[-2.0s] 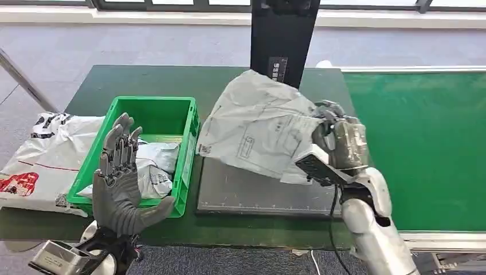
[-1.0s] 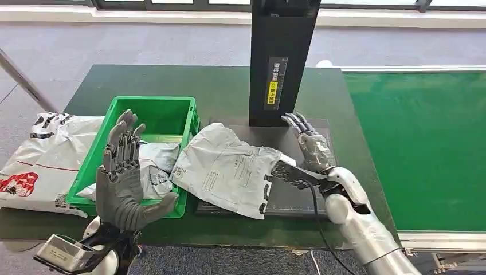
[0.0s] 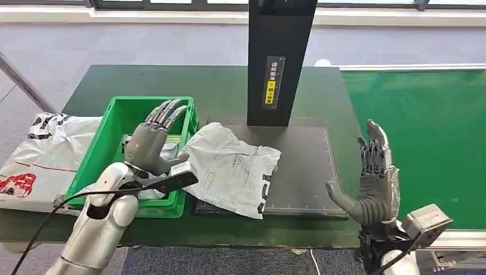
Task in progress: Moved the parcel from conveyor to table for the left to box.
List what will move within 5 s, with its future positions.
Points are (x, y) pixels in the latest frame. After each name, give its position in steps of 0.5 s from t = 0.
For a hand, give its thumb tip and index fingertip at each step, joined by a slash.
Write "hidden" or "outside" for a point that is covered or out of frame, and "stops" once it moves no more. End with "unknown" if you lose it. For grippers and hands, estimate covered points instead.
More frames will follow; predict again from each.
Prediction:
white mailer with black lettering: (225, 170) (225, 170) (225, 170) (225, 170) (224, 171) (219, 180) (221, 171) (227, 139) (230, 53) (178, 42) (148, 79)
grey-white mailer with fine print: hidden hidden hidden hidden hidden (483, 156) (482, 158) (480, 160) (479, 162) (476, 165) (475, 167)
left robot hand: (188, 156)/(186, 107) (199, 136)/(214, 103) (209, 125)/(235, 105) (211, 143)/(236, 127) (211, 158)/(235, 146) (206, 167)/(221, 159) (207, 158)/(221, 150) (210, 132)/(222, 119) (198, 59)/(201, 37) (147, 43)/(141, 18) (129, 81)/(117, 54)
right robot hand: (329, 183)/(360, 137) (331, 181)/(362, 137) (333, 179)/(364, 137) (335, 176)/(366, 137) (337, 175)/(368, 137) (337, 175)/(368, 137) (336, 177)/(367, 138) (334, 180)/(365, 139) (329, 186)/(361, 141) (328, 187)/(362, 141) (329, 191)/(365, 145)

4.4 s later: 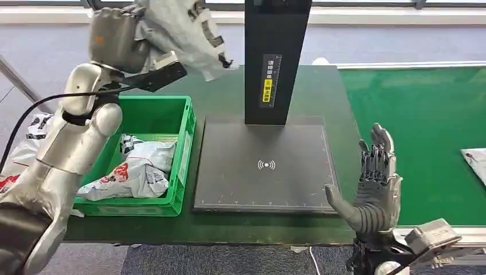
white mailer with black lettering: (185, 34) (154, 71) (123, 108) (98, 138) (90, 141) stops
grey-white mailer with fine print: (477, 164) (475, 166) (473, 169) (471, 170) (469, 172) (468, 175) (465, 179) (462, 184) (448, 190) (434, 196) (422, 201)
left robot hand: (150, 36)/(146, 11) (132, 73)/(122, 47) (114, 111)/(98, 83) (114, 142)/(91, 110) (152, 157)/(123, 117) (137, 182)/(115, 139) (101, 191)/(110, 141) (137, 186)/(110, 141) (140, 189)/(111, 143) (143, 191)/(113, 145) (147, 194)/(115, 147)
right robot hand: (327, 186)/(361, 141) (329, 190)/(365, 144) (330, 194)/(368, 147) (331, 197)/(369, 150) (341, 196)/(371, 151) (395, 191)/(384, 156) (434, 193)/(397, 156) (377, 176)/(422, 140) (398, 180)/(438, 142) (419, 184)/(453, 144) (438, 192)/(466, 154)

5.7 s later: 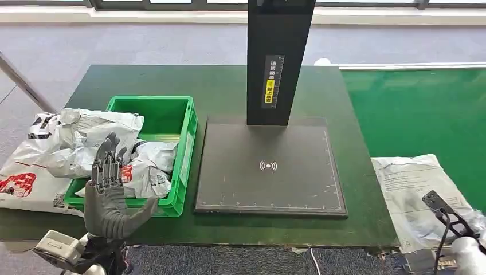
grey-white mailer with fine print: (422, 202) (421, 202) (418, 203) (418, 205) (431, 202) (450, 194) (414, 156) (352, 146) (283, 116) (277, 116) (286, 123)
left robot hand: (156, 198)/(125, 148) (160, 198)/(130, 147) (164, 196)/(135, 146) (167, 197)/(140, 145) (167, 201)/(140, 149) (167, 205)/(140, 152) (170, 206)/(141, 152) (172, 203)/(142, 148) (177, 190)/(151, 135) (181, 191)/(155, 136) (183, 195)/(157, 140)
right robot hand: (450, 228)/(472, 213) (448, 229)/(470, 220) (447, 231)/(466, 223) (450, 234)/(470, 229) (466, 219)/(478, 204) (482, 194)/(485, 167) (453, 137)/(446, 125) (392, 111)/(398, 95) (330, 67)/(332, 50) (312, 72)/(317, 39) (305, 90)/(315, 36)

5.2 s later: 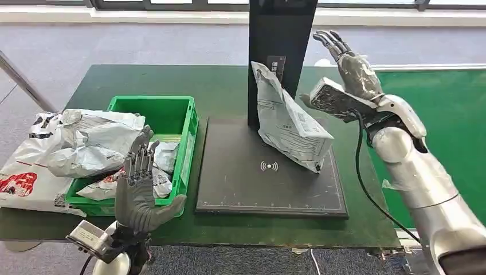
left robot hand: (185, 197)/(158, 142) (185, 202)/(156, 149) (188, 186)/(157, 131) (191, 161)/(194, 115) (198, 154)/(210, 113) (204, 147)/(225, 110) (209, 135)/(236, 99) (206, 105)/(236, 65) (218, 114)/(250, 77) (246, 135)/(281, 101) (257, 133)/(291, 98)
right robot hand: (302, 96)/(314, 35) (350, 144)/(394, 100) (375, 186)/(421, 156) (352, 194)/(392, 166) (351, 194)/(388, 167) (349, 195)/(385, 168) (348, 195)/(382, 170) (347, 195)/(381, 171) (345, 191)/(378, 168) stops

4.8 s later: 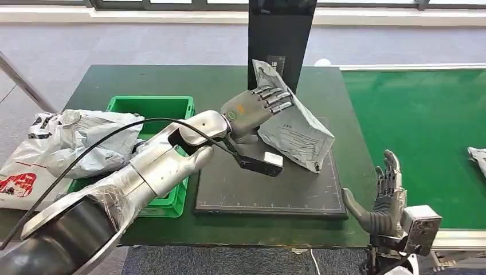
grey-white mailer with fine print: (290, 125) (290, 125) (290, 125) (290, 125) (290, 125) (291, 125) (293, 124) (292, 126) (286, 132) (280, 129) (202, 92)
white mailer with black and red print: (479, 159) (477, 162) (475, 164) (473, 168) (472, 172) (470, 175) (468, 179) (467, 182) (465, 184) (462, 185) (460, 188)
left robot hand: (258, 137)/(292, 104) (255, 125)/(289, 89) (252, 113)/(285, 74) (254, 114)/(286, 75) (257, 117)/(288, 79) (262, 123)/(293, 86) (278, 138)/(311, 104) (289, 141)/(302, 125) (289, 145)/(301, 133) (279, 141)/(291, 128) (206, 87)/(215, 65)
right robot hand: (344, 189)/(378, 167) (344, 191)/(378, 169) (345, 192)/(378, 171) (345, 192)/(378, 171) (345, 192)/(378, 171) (345, 191)/(378, 171) (346, 191)/(379, 172) (348, 190)/(381, 172) (349, 190)/(384, 172) (352, 191)/(387, 175) (354, 193)/(389, 173)
human hand: outside outside outside outside outside outside outside (334, 110)/(317, 113) (440, 135)/(433, 129) outside outside

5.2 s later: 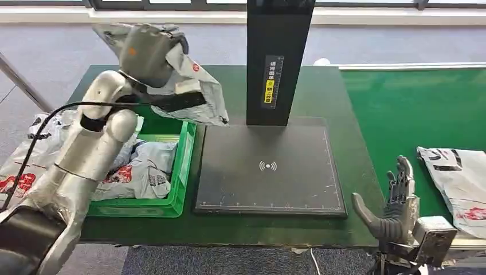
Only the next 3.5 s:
grey-white mailer with fine print: (170, 77) (150, 85) (129, 92) (109, 99) (118, 103) (127, 107) (132, 109) (133, 109)
white mailer with black and red print: (459, 189) (456, 190) (453, 191) (450, 192) (447, 192) (444, 192) (441, 193) (438, 194)
left robot hand: (176, 66)/(185, 40) (152, 81)/(151, 49) (128, 96)/(117, 58) (104, 111)/(84, 67) (112, 145)/(93, 101) (120, 179)/(102, 135) (124, 195)/(104, 154) (125, 198)/(101, 161)
right robot hand: (355, 194)/(390, 172) (359, 195)/(396, 174) (364, 196)/(402, 177) (369, 197)/(409, 179) (379, 195)/(426, 174) (388, 193)/(443, 170) (400, 188)/(452, 162) (410, 182)/(454, 153)

